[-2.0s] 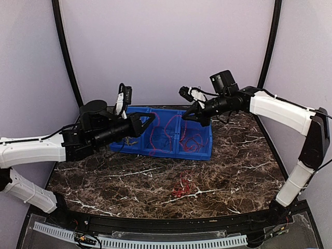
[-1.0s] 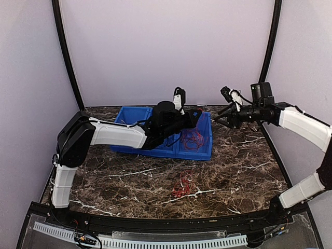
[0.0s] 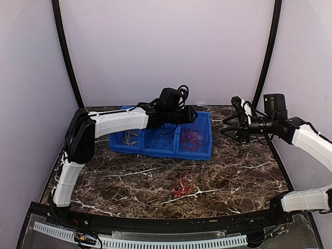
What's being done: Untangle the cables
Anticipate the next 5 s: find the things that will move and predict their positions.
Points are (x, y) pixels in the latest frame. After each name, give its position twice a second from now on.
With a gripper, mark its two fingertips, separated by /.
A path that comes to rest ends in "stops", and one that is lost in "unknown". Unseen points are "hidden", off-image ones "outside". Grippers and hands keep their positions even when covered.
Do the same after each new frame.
robot's left gripper: (190, 117)/(197, 116) (185, 121)/(195, 125) (192, 121)/(204, 131) (183, 124)/(194, 133) (169, 130)/(180, 139) (165, 127)/(177, 132) (158, 152)/(167, 158) (173, 178)/(181, 182) (182, 175)/(190, 178) (175, 173)/(183, 174) (179, 177)/(184, 177)
robot's right gripper: (221, 132)/(223, 122) (220, 136)/(222, 127) (221, 141)/(223, 130) (220, 140)/(222, 132) (198, 141)/(199, 135) (188, 145)/(189, 137) (203, 149)/(205, 140) (213, 153)/(215, 145) (212, 154)/(215, 145) (212, 155)/(214, 146) (212, 156)/(213, 148)

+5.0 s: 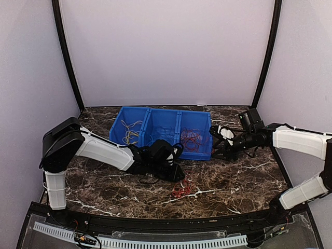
red cable: (183, 188) (185, 181) (186, 151) (184, 144) (174, 135) (150, 116) (136, 130) (161, 142) (181, 157) (184, 159) (174, 155)
robot's left gripper: (180, 177)/(184, 178) (184, 164)/(184, 165) (181, 136)/(181, 136) (178, 129)/(178, 129) (168, 115)/(168, 115) (114, 77)/(114, 77) (120, 92)/(120, 92) (149, 117)/(150, 117) (168, 132)/(168, 132) (170, 130)/(170, 130) (165, 127)/(169, 128)
robot's right gripper: (212, 156)/(213, 148) (211, 158)/(212, 149) (198, 154)/(197, 142) (187, 156)/(184, 149) (183, 157)/(183, 157) (193, 164)/(193, 162) (195, 152)/(195, 147) (181, 113)/(181, 104) (173, 126)/(170, 119) (173, 134)/(170, 131) (176, 131)/(176, 130)

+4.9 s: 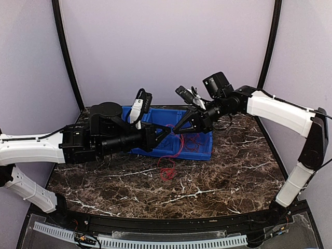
red cable: (171, 157) (179, 154) (178, 152) (187, 130) (207, 131) (196, 152) (194, 167) (184, 166) (173, 173) (174, 175) (175, 177)
robot's left gripper: (167, 129)/(169, 129) (171, 128)/(177, 129) (162, 137)/(167, 138) (106, 151)/(109, 150) (93, 146)/(93, 146) (128, 131)/(137, 132) (180, 133)/(187, 140) (190, 140)/(191, 142) (164, 155)/(165, 156) (162, 155)/(168, 161) (179, 163)/(179, 163)
robot's right gripper: (174, 132)/(174, 132) (178, 133)/(178, 133) (182, 125)/(182, 125) (216, 90)/(216, 90) (209, 100)/(209, 100) (199, 124)/(199, 124) (191, 138)/(191, 138) (190, 140)/(190, 140) (181, 151)/(181, 151) (184, 160)/(184, 160) (185, 159)/(185, 158)

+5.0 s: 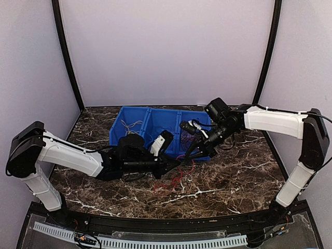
red cable: (175, 177) (151, 173) (138, 188) (138, 187) (137, 186) (145, 173) (170, 142) (190, 126) (197, 126) (196, 133) (195, 139)
robot's left gripper: (179, 162)/(179, 163) (141, 152)/(141, 152) (126, 173)/(127, 173) (125, 173)/(125, 173) (124, 173)/(125, 173) (121, 171)/(122, 171) (134, 153)/(135, 153) (196, 85)/(196, 85) (190, 103)/(190, 103) (186, 113)/(193, 114) (172, 120)/(181, 122)
robot's right gripper: (185, 158)/(185, 158) (180, 164)/(180, 161) (165, 178)/(165, 173) (155, 177)/(157, 172) (158, 180)/(159, 178) (173, 149)/(173, 149) (199, 119)/(200, 119) (199, 113)/(199, 113) (198, 118)/(199, 118) (207, 120)/(211, 117) (226, 116)/(232, 111)

